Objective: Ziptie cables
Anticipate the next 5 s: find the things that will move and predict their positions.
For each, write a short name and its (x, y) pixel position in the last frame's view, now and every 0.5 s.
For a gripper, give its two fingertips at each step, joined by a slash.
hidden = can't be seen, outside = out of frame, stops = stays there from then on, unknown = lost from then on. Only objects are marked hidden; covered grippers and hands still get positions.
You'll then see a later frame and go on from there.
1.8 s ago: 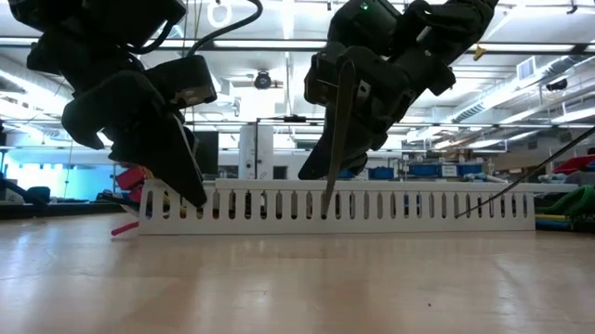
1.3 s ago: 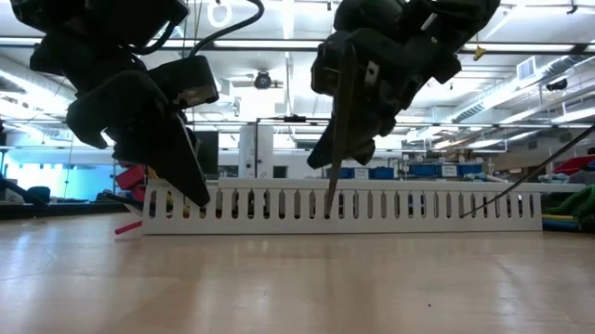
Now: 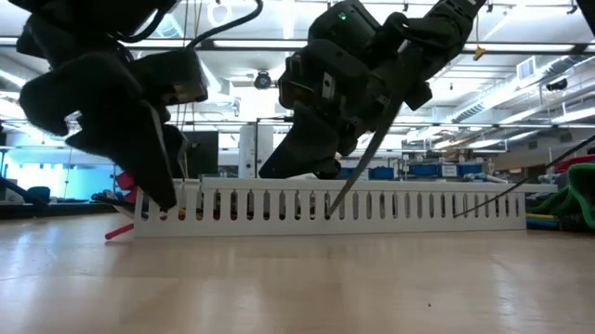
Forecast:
white slotted cable duct: (330, 210) (329, 210) (328, 210) (306, 210) (289, 210) (278, 209) stops
white duct cover strip: (377, 186) (377, 186) (377, 186) (360, 185) (343, 185) (328, 185) (319, 185) (322, 185) (322, 185) (319, 185) (316, 185)
black zip tie: (378, 142) (376, 142) (373, 142) (323, 134) (324, 135) (365, 143) (381, 145) (368, 143) (356, 146) (353, 146) (351, 146)
black zip tie: (540, 173) (540, 173) (539, 173) (529, 166) (520, 165) (512, 167) (506, 164) stops
bundle of coloured cables: (331, 214) (331, 214) (330, 214) (306, 214) (288, 214) (277, 214) stops
green and black work gloves: (574, 201) (573, 201) (573, 201) (567, 201) (559, 201) (547, 202) (539, 204) stops
robot's left gripper: (192, 209)/(172, 204) (181, 227)/(164, 229) (180, 227)/(164, 229) (185, 225)/(169, 225) (181, 226)/(163, 225) (163, 234)/(143, 229) (156, 237)/(140, 234) (157, 237)/(143, 237) (161, 235)/(150, 235) (164, 233)/(153, 235) (165, 233)/(155, 234)
robot's right gripper: (270, 190)/(270, 190) (262, 176)/(262, 176) (275, 168)/(275, 168) (267, 193)/(267, 193) (263, 195)/(263, 195) (265, 199)/(265, 199) (255, 178)/(255, 178) (282, 178)/(282, 178) (277, 188)/(277, 188) (251, 178)/(251, 178) (303, 177)/(303, 177)

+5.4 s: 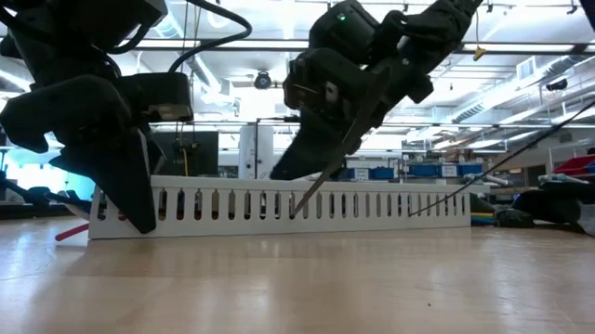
white slotted cable duct: (275, 209) (274, 208) (271, 208) (263, 207) (264, 207) (262, 207) (265, 207) stops
white duct cover strip: (314, 185) (312, 185) (308, 185) (297, 185) (298, 185) (288, 185) (286, 185) (285, 185) (281, 185) stops
black zip tie: (349, 147) (350, 146) (360, 148) (363, 156) (362, 157) (352, 157) (349, 154) stops
black zip tie: (509, 161) (505, 161) (497, 161) (481, 168) (482, 168) (476, 167) (484, 165) (486, 164) (488, 163) stops
bundle of coloured cables: (275, 213) (274, 213) (271, 212) (264, 212) (265, 212) (263, 212) (266, 212) stops
green and black work gloves: (541, 205) (539, 206) (535, 207) (525, 209) (526, 209) (526, 209) (529, 209) stops
robot's left gripper: (163, 234)/(152, 235) (174, 224)/(157, 224) (127, 234)/(105, 238) (122, 235)/(103, 240) (120, 236)/(103, 241) (122, 235)/(105, 242) stops
robot's right gripper: (281, 198)/(281, 198) (261, 200)/(261, 200) (266, 205)/(266, 205) (253, 188)/(253, 188) (269, 153)/(269, 153) (268, 192)/(268, 192) (251, 191)/(251, 191) (296, 182)/(296, 182) (270, 199)/(270, 199) (266, 176)/(266, 176) (291, 193)/(291, 193)

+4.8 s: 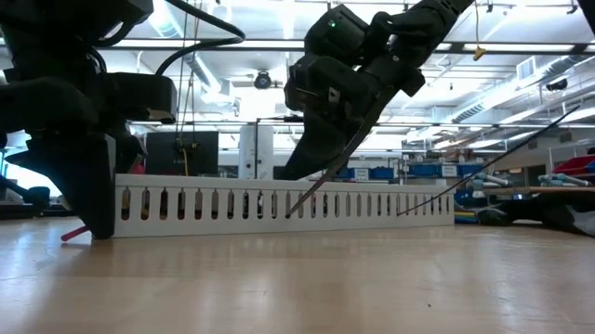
black zip tie: (349, 151) (344, 150) (346, 150) (347, 150) (347, 150) (349, 149) (349, 149) (348, 149) (345, 148) (342, 148) (336, 150)
black zip tie: (492, 163) (489, 162) (491, 162) (499, 161) (504, 160) stops
robot's left gripper: (126, 236)/(107, 243) (125, 237)/(106, 244) (125, 237)/(106, 244) (125, 237)/(106, 244) (124, 237)/(105, 244) (119, 239)/(101, 245) (118, 239)/(99, 246) (113, 241)/(95, 247) (114, 241)/(96, 247) (120, 239)/(102, 245) (124, 237)/(108, 244)
robot's right gripper: (288, 185)/(288, 185) (276, 200)/(276, 200) (279, 204)/(279, 204) (293, 214)/(293, 214) (297, 216)/(297, 216) (302, 219)/(302, 219) (305, 220)/(305, 220) (306, 221)/(306, 221) (317, 193)/(317, 193) (306, 169)/(305, 174) (289, 152)/(289, 157)

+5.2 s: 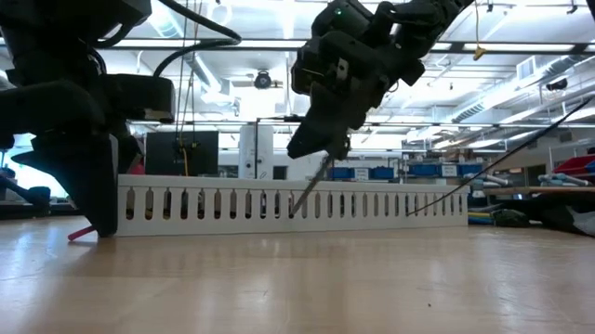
white slotted cable duct: (277, 207) (277, 207) (281, 207) (294, 207) (288, 207) (290, 207) (303, 206) (307, 206) (312, 207) stops
white duct cover strip: (284, 184) (284, 184) (287, 184) (300, 185) (295, 185) (295, 185) (308, 186) (313, 186) (319, 186) stops
black zip tie: (333, 150) (351, 148) (345, 150) (326, 154) (288, 155) (279, 156) (268, 158) (263, 159) (233, 166) (226, 167) (225, 167)
black zip tie: (508, 158) (507, 159) (506, 159) (504, 159) (489, 155) (485, 156) (478, 156) (478, 156) (467, 148) (465, 146) (463, 146)
bundle of coloured cables: (279, 212) (279, 212) (282, 212) (296, 212) (290, 212) (291, 212) (305, 212) (309, 212) (316, 212) stops
green and black work gloves: (541, 210) (541, 210) (542, 210) (547, 211) (546, 211) (546, 211) (551, 211) (554, 212) (560, 212) stops
robot's left gripper: (127, 230)/(111, 235) (68, 220)/(38, 215) (104, 215)/(91, 209) (123, 234)/(108, 235) (98, 215)/(67, 222) (100, 210)/(69, 224) (130, 205)/(111, 219) (138, 207)/(125, 217) (148, 209)/(141, 216) (134, 210)/(124, 215) (139, 196)/(123, 207)
robot's right gripper: (289, 152)/(290, 157) (299, 153)/(299, 158) (301, 141)/(300, 144) (301, 140)/(300, 144) (301, 140)/(300, 145) (300, 141)/(300, 145) (299, 146)/(299, 147) (308, 182)/(308, 182) (304, 186)/(304, 186) stops

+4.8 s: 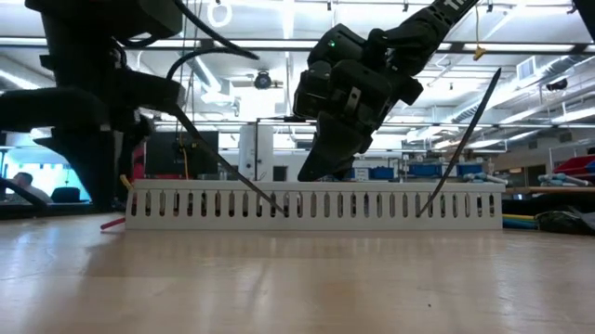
white slotted cable duct: (313, 207) (313, 207) (314, 207) (319, 207) (326, 207) (333, 207) (335, 207) (337, 207) stops
white duct cover strip: (320, 186) (320, 186) (321, 186) (324, 186) (332, 186) (340, 186) (341, 186) stops
black zip tie: (226, 167) (225, 167) (226, 166) (232, 164) (248, 161) (268, 159) (276, 159) (299, 158) (326, 158) (347, 159) (355, 159)
black zip tie: (465, 146) (460, 146) (463, 146) (471, 146) (488, 146) (507, 146) (511, 146) (524, 147) (531, 152) (534, 156) (534, 158)
bundle of coloured cables: (318, 212) (318, 212) (319, 212) (322, 213) (329, 213) (336, 213) (337, 213) stops
green and black work gloves: (562, 212) (562, 212) (562, 212) (564, 212) (568, 212) (573, 212) (573, 212) (572, 211) (570, 210) (566, 208) (563, 206)
robot's left gripper: (122, 203)/(104, 210) (131, 204)/(113, 217) (140, 205)/(120, 217) (149, 208)/(130, 222) (157, 212)/(139, 225) (162, 211)/(145, 223) (166, 210)/(150, 222) (171, 209)/(156, 220) (181, 207)/(167, 217) (184, 207)/(173, 216) (169, 213)/(151, 222)
robot's right gripper: (306, 189)/(306, 189) (306, 189)/(306, 189) (307, 188)/(307, 188) (302, 184)/(302, 184) (303, 184)/(303, 184) (307, 191)/(307, 191) (314, 202)/(314, 202) (313, 202)/(313, 202) (303, 197)/(303, 197) stops

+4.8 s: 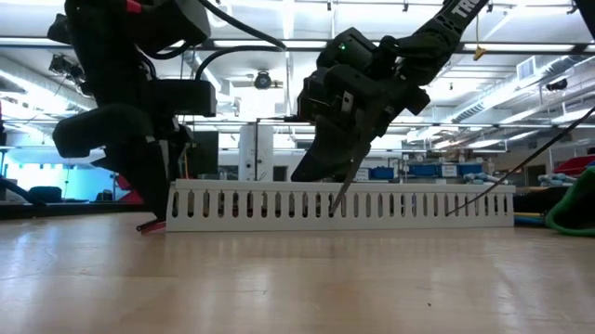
black zip tie: (358, 159) (352, 159) (346, 159) (346, 160) (351, 160) (355, 160) (359, 160) (363, 161) (351, 160) (338, 159) (331, 159)
robot's left gripper: (184, 208)/(170, 217) (156, 219)/(134, 224) (170, 215)/(157, 221) (185, 209)/(168, 219) (189, 208)/(173, 217) (185, 211)/(167, 218) (183, 212)/(168, 217) stops
robot's right gripper: (302, 197)/(302, 197) (302, 196)/(302, 196) (302, 196)/(302, 196) (303, 195)/(303, 195) (303, 195)/(303, 195) (303, 195)/(303, 195) (302, 195)/(302, 195) (286, 176)/(286, 176) (298, 177)/(298, 177) (300, 196)/(300, 196) (292, 192)/(292, 192)

